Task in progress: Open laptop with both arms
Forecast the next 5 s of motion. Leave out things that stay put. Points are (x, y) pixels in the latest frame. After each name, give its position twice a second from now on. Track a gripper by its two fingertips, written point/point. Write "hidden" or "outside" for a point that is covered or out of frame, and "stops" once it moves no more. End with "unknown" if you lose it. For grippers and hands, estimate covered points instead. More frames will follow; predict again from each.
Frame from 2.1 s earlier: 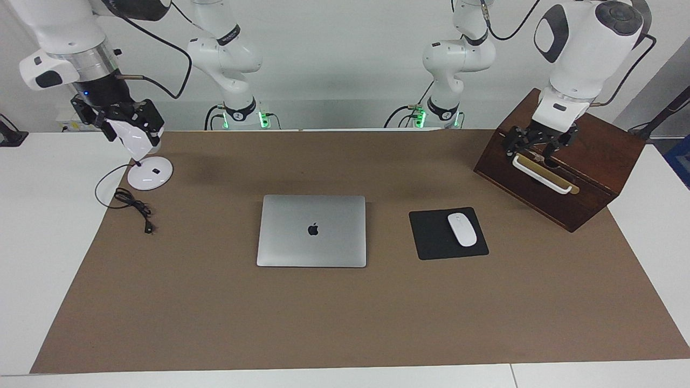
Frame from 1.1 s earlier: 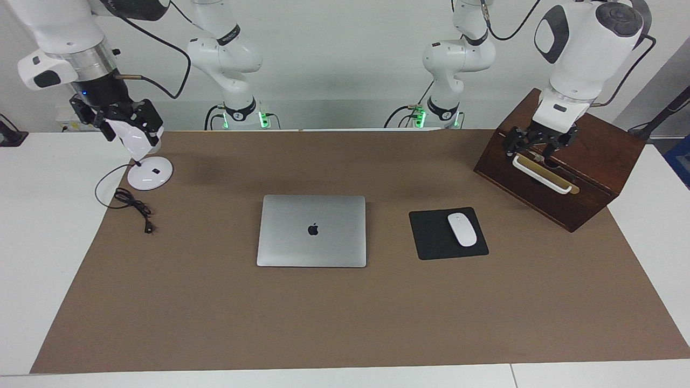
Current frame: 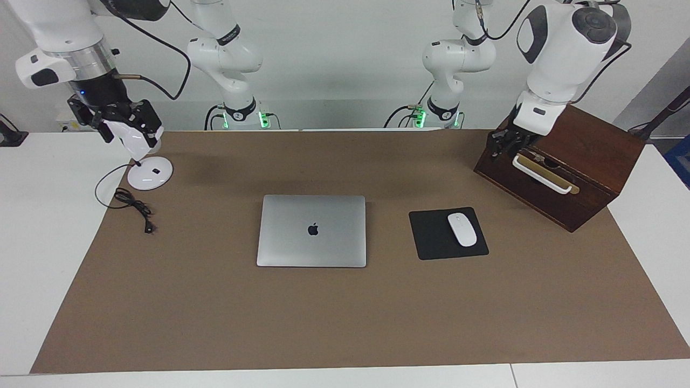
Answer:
robot's left gripper: (494, 159)/(513, 155) (484, 156)/(484, 156) (472, 151)/(473, 151) (448, 161)/(448, 161) (431, 167)/(431, 167) (415, 178)/(415, 178) (391, 193)/(391, 193) (388, 201)/(388, 201) (367, 199)/(367, 199) (362, 203)/(362, 203) (360, 206)/(360, 206)
robot's right gripper: (111, 140)/(151, 144) (115, 148)/(156, 152) (148, 163)/(185, 168) (165, 169)/(198, 174) (194, 179)/(220, 186) (235, 186)/(254, 197) (264, 182)/(276, 196) (286, 184)/(296, 197) (301, 182)/(309, 197) stops

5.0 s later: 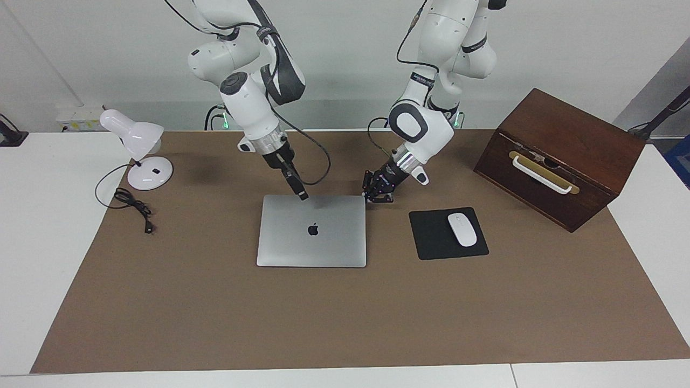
robot's right gripper: (297, 182)/(305, 198) (294, 185)/(301, 201) (293, 188)/(300, 203) (291, 192)/(299, 207) (289, 197)/(296, 212) (290, 198)/(297, 213) (291, 199)/(298, 213) (292, 201)/(300, 215) (292, 205)/(298, 219) (292, 214)/(298, 228) (289, 224)/(295, 237)

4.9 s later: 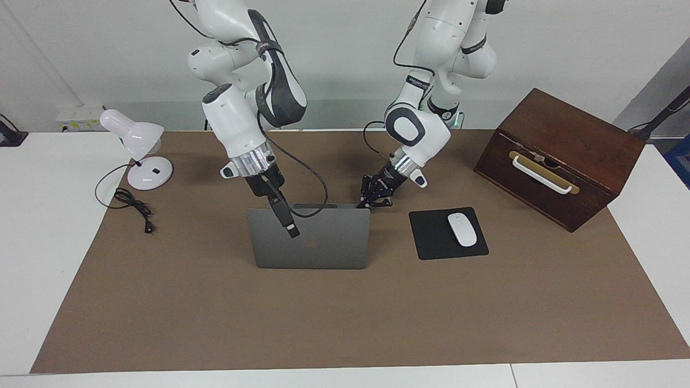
robot's left gripper: (360, 211)/(359, 211) (360, 211)/(359, 211) (360, 211)/(359, 211) (360, 211)/(359, 211) (360, 211)/(359, 211) (364, 213)/(363, 213) (373, 217)/(373, 217) (391, 219)/(391, 219) (420, 231)/(420, 231) (452, 242)/(451, 242) (471, 244)/(471, 244)
robot's right gripper: (289, 221)/(295, 235) (286, 229)/(291, 244) (278, 234)/(281, 248) (273, 238)/(276, 252) (280, 231)/(284, 245) (275, 207)/(276, 221) (232, 206)/(237, 217) (197, 208)/(216, 216) (164, 198)/(190, 205) (149, 181)/(180, 186) (138, 166)/(173, 170)

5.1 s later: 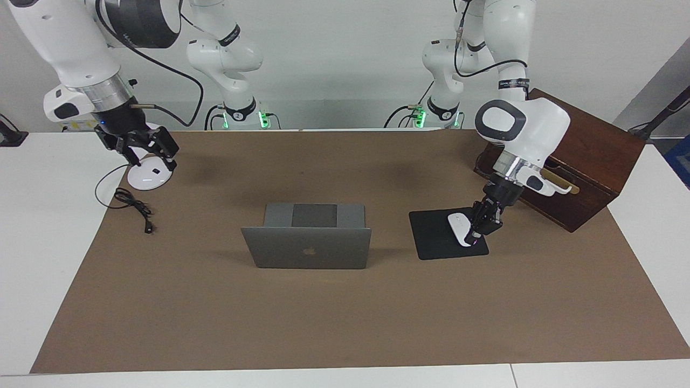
robot's left gripper: (471, 243)/(471, 243) (477, 224)/(477, 224) (489, 205)/(489, 205) (498, 200)/(503, 194) (499, 199)/(515, 183) (511, 176)/(533, 164) (511, 164)/(539, 155) (493, 162)/(523, 155) (502, 156)/(534, 151) (508, 155)/(540, 150) (508, 156)/(540, 151)
robot's right gripper: (136, 163)/(171, 168) (126, 146)/(163, 151) (128, 140)/(165, 145) (127, 139)/(164, 144) (126, 138)/(163, 143) (124, 138)/(162, 142) (117, 138)/(157, 141) stops

